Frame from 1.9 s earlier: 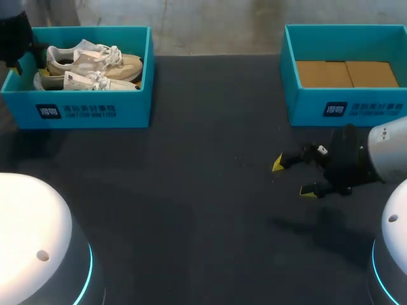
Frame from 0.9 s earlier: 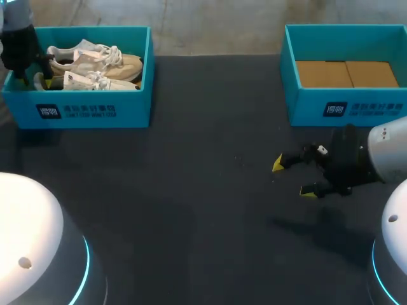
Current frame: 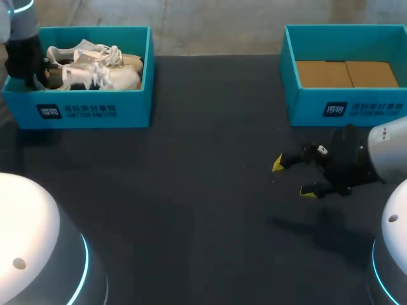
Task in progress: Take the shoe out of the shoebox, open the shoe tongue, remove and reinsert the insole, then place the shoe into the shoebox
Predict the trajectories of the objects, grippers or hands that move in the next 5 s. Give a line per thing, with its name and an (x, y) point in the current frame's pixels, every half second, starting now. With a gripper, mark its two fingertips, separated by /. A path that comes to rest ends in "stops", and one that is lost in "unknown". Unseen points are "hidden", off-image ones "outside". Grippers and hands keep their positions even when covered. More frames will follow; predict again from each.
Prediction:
white sneaker with black logo: (86, 81) (86, 76) (83, 67) (80, 57) (78, 48) (83, 53) (96, 64) (113, 78) (143, 101) (169, 123) (175, 136)
robot's left gripper: (43, 93)/(38, 93) (38, 86)/(35, 86) (33, 69)/(29, 69) (26, 50)/(22, 50) (25, 48)/(21, 47) (29, 53)/(25, 52) (41, 65)/(37, 64) (54, 75)/(49, 73) (80, 98)/(75, 97) (105, 121)/(100, 120) (108, 132)/(103, 131)

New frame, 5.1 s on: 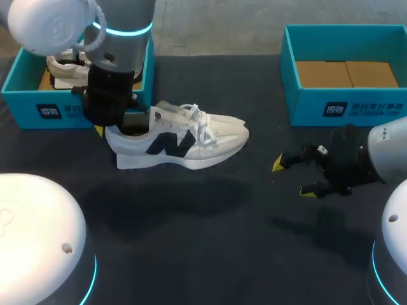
white sneaker with black logo: (176, 139) (186, 160) (191, 180) (194, 193) (196, 196) stops
robot's left gripper: (109, 134)/(104, 133) (121, 150)/(116, 149) (133, 173)/(128, 172) (136, 187)/(131, 186) (144, 191)/(131, 187) (160, 180)/(126, 175) (151, 159)/(116, 161) (149, 160)/(113, 163) (147, 150)/(112, 162) (143, 140)/(115, 163) (137, 146)/(119, 174)

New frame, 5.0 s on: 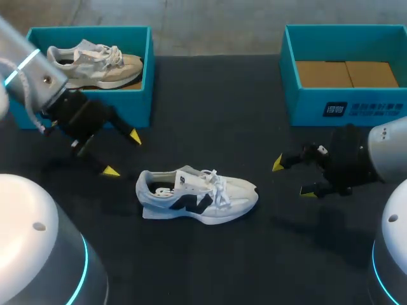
robot's left gripper: (137, 146)/(119, 174) (122, 156)/(112, 186) (117, 172)/(110, 202) (114, 182)/(108, 211) (116, 181)/(110, 210) (116, 181)/(110, 210) (118, 180)/(113, 209) (132, 179)/(128, 207) (144, 180)/(138, 208) (152, 183)/(147, 211) (157, 186)/(153, 209)

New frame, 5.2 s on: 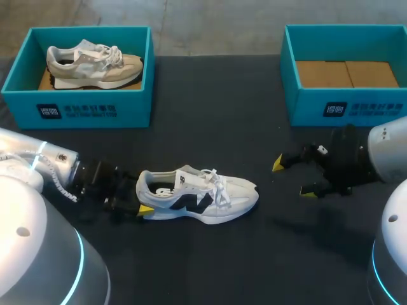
robot's right gripper: (275, 169)/(300, 190) (275, 169)/(300, 190) (275, 169)/(300, 190) (270, 170)/(295, 191) (235, 162)/(264, 182) (200, 159)/(233, 176) (185, 158)/(220, 170) (175, 169)/(210, 177) (172, 182)/(207, 186) (176, 187)/(207, 184) (189, 186)/(197, 184)

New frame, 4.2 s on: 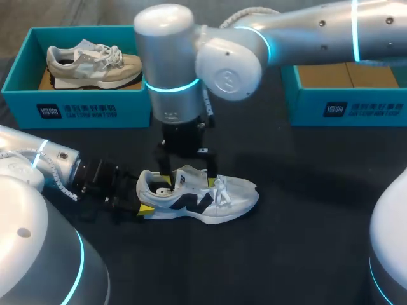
robot's right gripper: (173, 183)/(207, 185) (183, 187)/(204, 184) (192, 185)/(194, 184) (191, 181)/(192, 180) (202, 178)/(203, 178) (218, 174)/(219, 174) (235, 174)/(236, 174) (244, 181)/(246, 181) (244, 185)/(258, 186) (233, 182)/(266, 183) (222, 171)/(258, 171)

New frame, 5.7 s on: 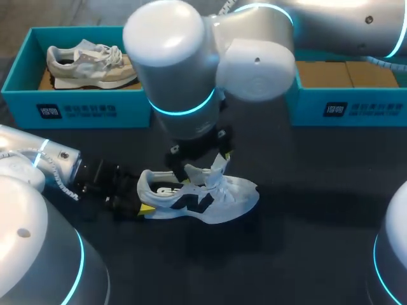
robot's right gripper: (190, 179)/(223, 159) (189, 183)/(217, 157) (195, 179)/(219, 151) (187, 176)/(194, 150) (185, 163)/(186, 162) (179, 165)/(179, 165) (179, 176)/(179, 176) (180, 182)/(180, 182) (185, 190)/(185, 190) (184, 193)/(186, 182) (183, 195)/(186, 184)

